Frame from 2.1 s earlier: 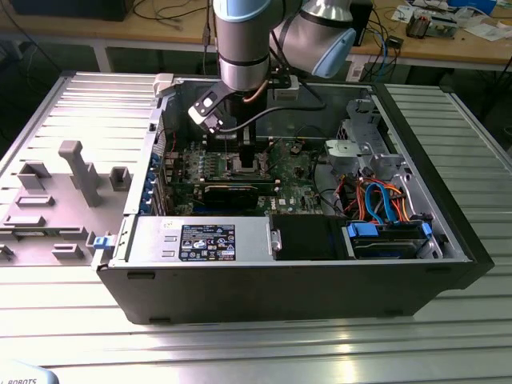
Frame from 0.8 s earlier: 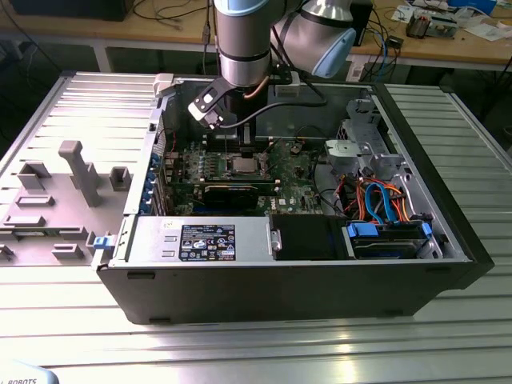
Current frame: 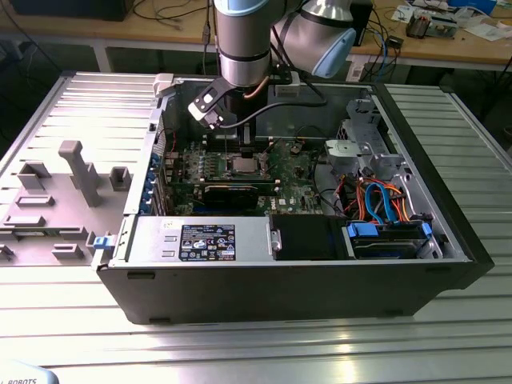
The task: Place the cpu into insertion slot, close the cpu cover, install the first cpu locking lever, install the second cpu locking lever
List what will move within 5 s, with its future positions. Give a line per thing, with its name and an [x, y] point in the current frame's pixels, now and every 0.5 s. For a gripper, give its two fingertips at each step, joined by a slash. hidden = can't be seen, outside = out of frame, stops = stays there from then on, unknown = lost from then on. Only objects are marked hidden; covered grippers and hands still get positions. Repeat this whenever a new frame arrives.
gripper: [247, 156]/[247, 156] [247, 156]/[247, 156] [247, 156]/[247, 156] [244, 156]/[244, 156] [243, 155]/[243, 155] [243, 152]/[243, 152] [243, 149]/[243, 149] [244, 146]/[244, 146] [244, 144]/[244, 144] [244, 140]/[244, 139] [244, 139]/[244, 139]

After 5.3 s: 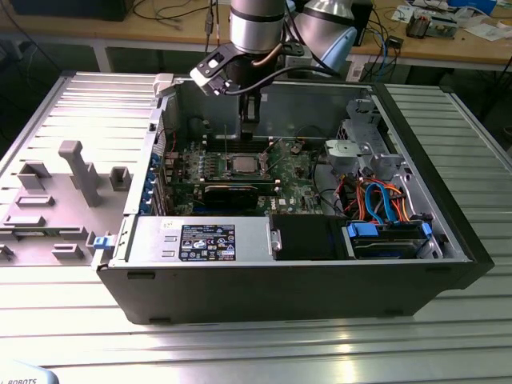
gripper: [245, 139]/[245, 139] [247, 139]/[247, 139] [248, 139]/[248, 139] [254, 139]/[254, 139] [260, 139]/[260, 139] [266, 139]/[266, 139] [269, 139]/[269, 139] [273, 139]/[273, 139] stops

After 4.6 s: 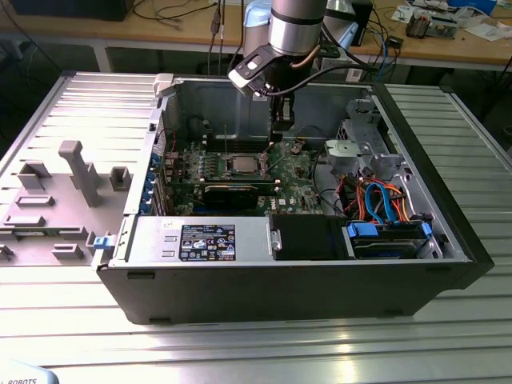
gripper: [275, 140]/[275, 140] [276, 140]/[276, 140] [277, 140]/[277, 140] [279, 140]/[279, 140] [283, 140]/[283, 140] [285, 140]/[285, 140] [286, 140]/[286, 140] [287, 140]/[287, 140] stops

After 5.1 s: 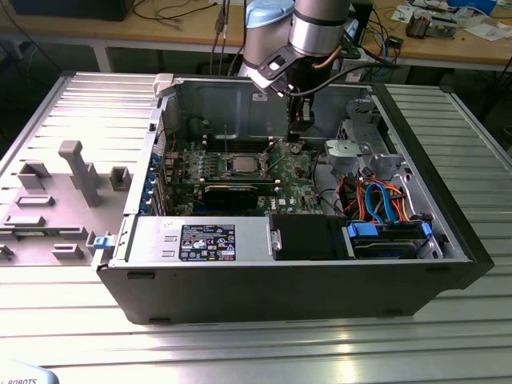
gripper: [291, 140]/[291, 140] [295, 140]/[295, 140] [297, 140]/[297, 140] [299, 140]/[299, 140] [302, 140]/[301, 140] [303, 140]/[303, 140] [303, 143]/[303, 143] [300, 147]/[300, 147] [294, 150]/[294, 149] stops

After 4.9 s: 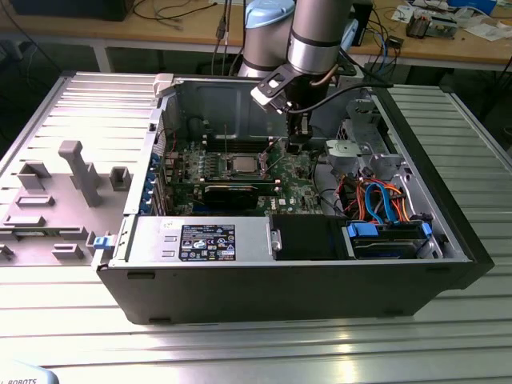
metal CPU socket cover: [273, 155] [273, 155] [272, 155] [272, 154] [270, 154] [267, 152] [265, 152] [264, 151] [262, 151] [256, 155] [246, 163]
gripper: [291, 150]/[291, 150] [290, 150]/[290, 150] [290, 150]/[290, 150] [289, 150]/[289, 150] [286, 150]/[286, 150] [278, 150]/[278, 150] [276, 150]/[276, 150] [273, 150]/[273, 150] stops

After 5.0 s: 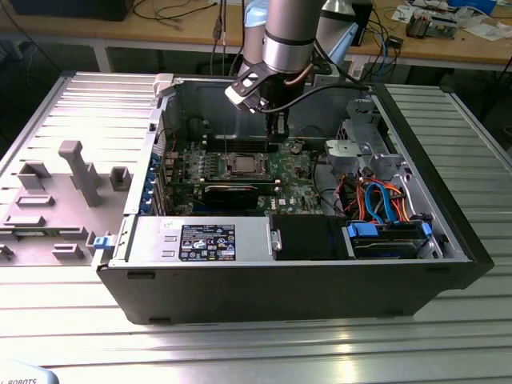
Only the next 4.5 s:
gripper: [271, 150]/[271, 150] [271, 150]/[271, 150] [262, 150]/[262, 150] [259, 150]/[259, 150] [260, 151]/[259, 150] [260, 151]/[259, 150] [259, 151]/[259, 150] [249, 153]/[249, 153] [241, 157]/[241, 157] [235, 160]/[235, 159]

